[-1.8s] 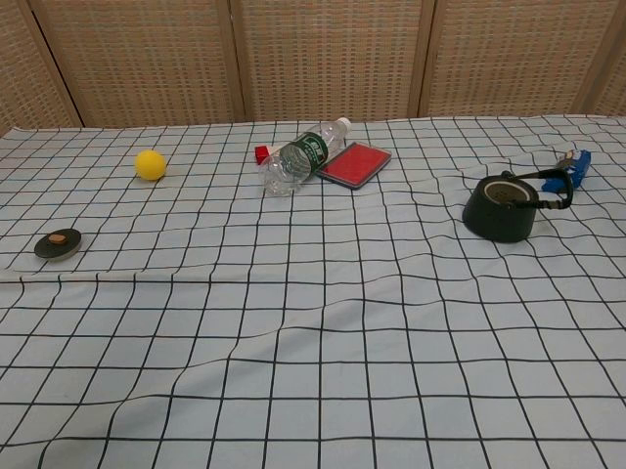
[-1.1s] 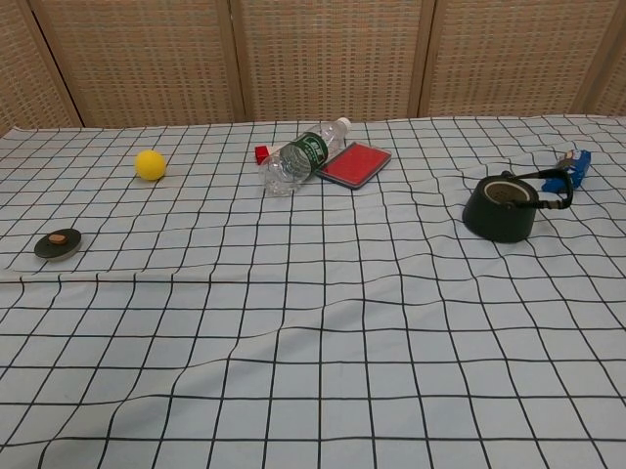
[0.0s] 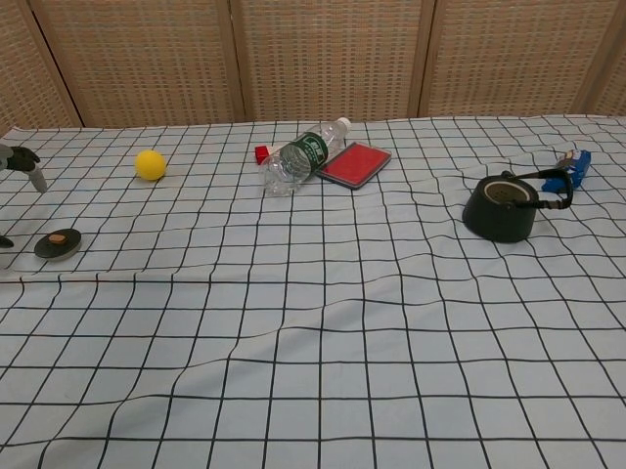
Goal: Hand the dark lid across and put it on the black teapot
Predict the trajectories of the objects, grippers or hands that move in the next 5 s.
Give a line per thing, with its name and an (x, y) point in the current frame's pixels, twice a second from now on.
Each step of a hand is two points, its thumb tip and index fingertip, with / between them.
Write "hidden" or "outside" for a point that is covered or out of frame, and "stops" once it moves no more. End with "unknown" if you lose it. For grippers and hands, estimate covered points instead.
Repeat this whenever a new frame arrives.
dark teapot lid: (58, 244) (58, 244) (58, 244) (75, 231) (147, 201) (248, 188) (292, 214) (296, 240) stops
left robot hand: (12, 244)/(43, 191) (35, 256)/(63, 210) (48, 262)/(73, 224) (65, 248)/(89, 214) (136, 221)/(161, 184) (236, 207)/(260, 171) (278, 227)/(301, 186) (271, 226)/(304, 157) (79, 187)/(112, 79) outside outside

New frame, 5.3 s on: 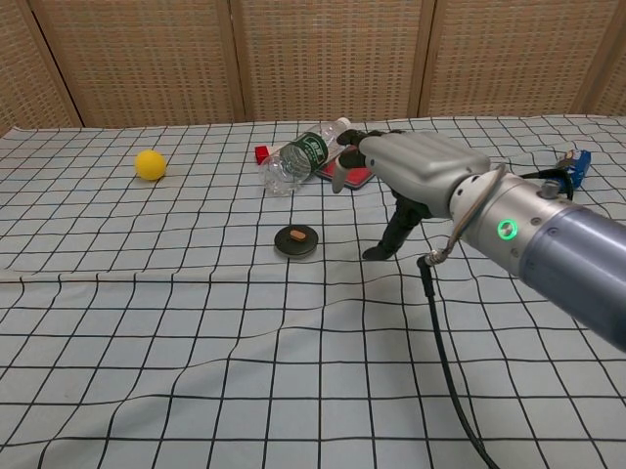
dark teapot lid: (296, 240) (296, 240) (296, 240) (296, 240) (297, 244) (314, 213) (414, 158) (475, 157) (506, 172) (506, 178) (508, 184)
right robot hand: (364, 256)/(336, 191) (339, 252)/(319, 206) (314, 257)/(296, 215) (302, 265)/(286, 225) (301, 264)/(285, 230) (318, 235)/(298, 199) (415, 179)/(397, 142) (475, 177)/(458, 141) (506, 192)/(488, 156) (507, 195)/(488, 161) (511, 199)/(488, 151)

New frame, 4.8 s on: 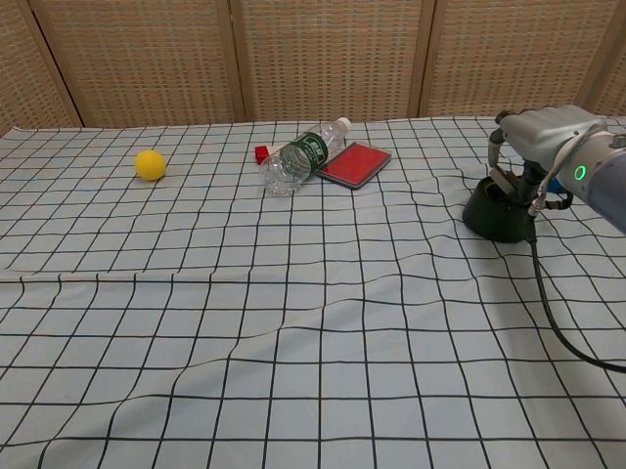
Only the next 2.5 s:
right robot hand: (511, 197)/(492, 165) (511, 200)/(483, 131) (505, 203)/(476, 113) (524, 208)/(497, 172) (528, 218)/(495, 186) (526, 221)/(493, 188)

